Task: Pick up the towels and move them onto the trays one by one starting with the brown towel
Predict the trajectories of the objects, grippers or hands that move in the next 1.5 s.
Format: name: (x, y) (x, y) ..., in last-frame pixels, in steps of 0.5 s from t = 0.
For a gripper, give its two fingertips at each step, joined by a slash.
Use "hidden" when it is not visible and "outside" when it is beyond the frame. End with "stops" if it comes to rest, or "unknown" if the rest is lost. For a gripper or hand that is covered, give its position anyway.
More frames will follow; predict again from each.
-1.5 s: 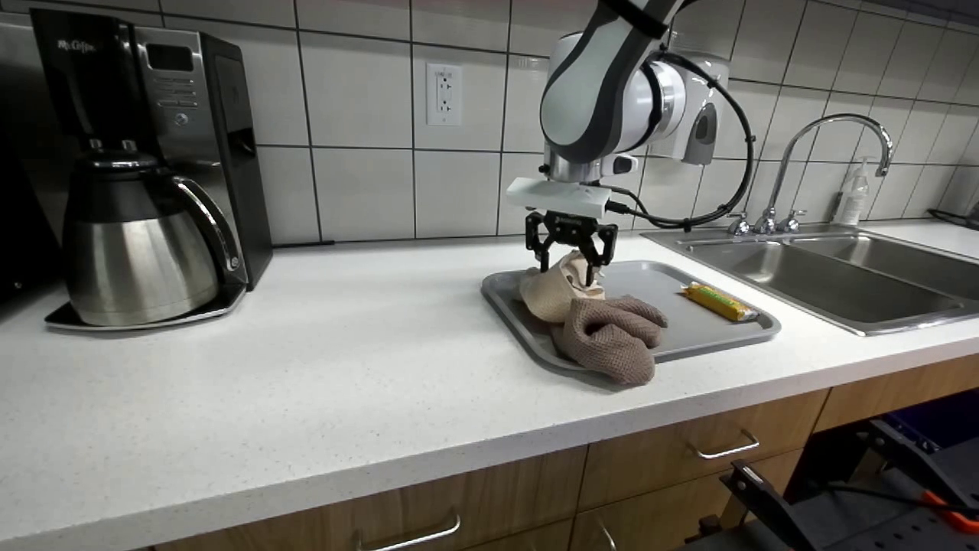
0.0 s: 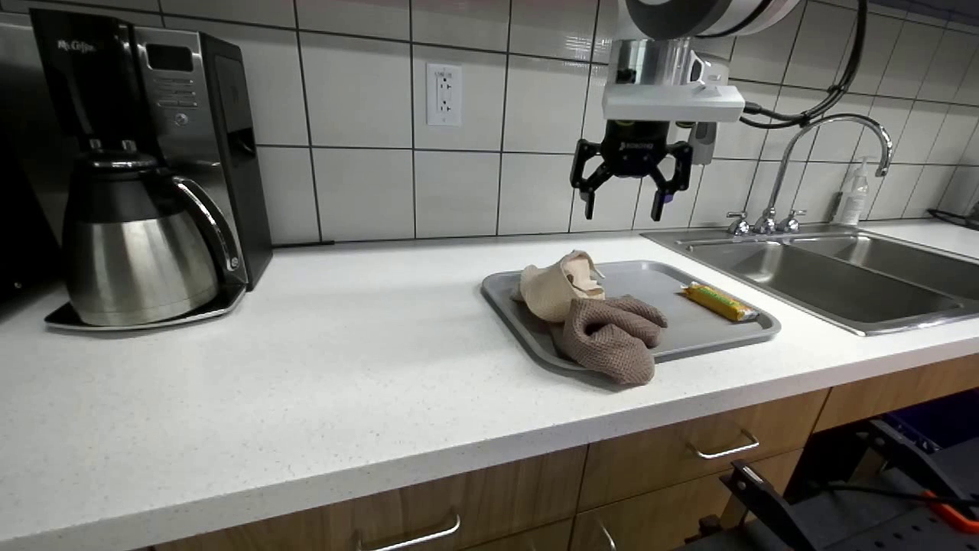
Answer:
gripper: (651, 218)/(591, 218) (672, 204)/(610, 204) (687, 192)/(622, 191) (688, 194)/(623, 194)

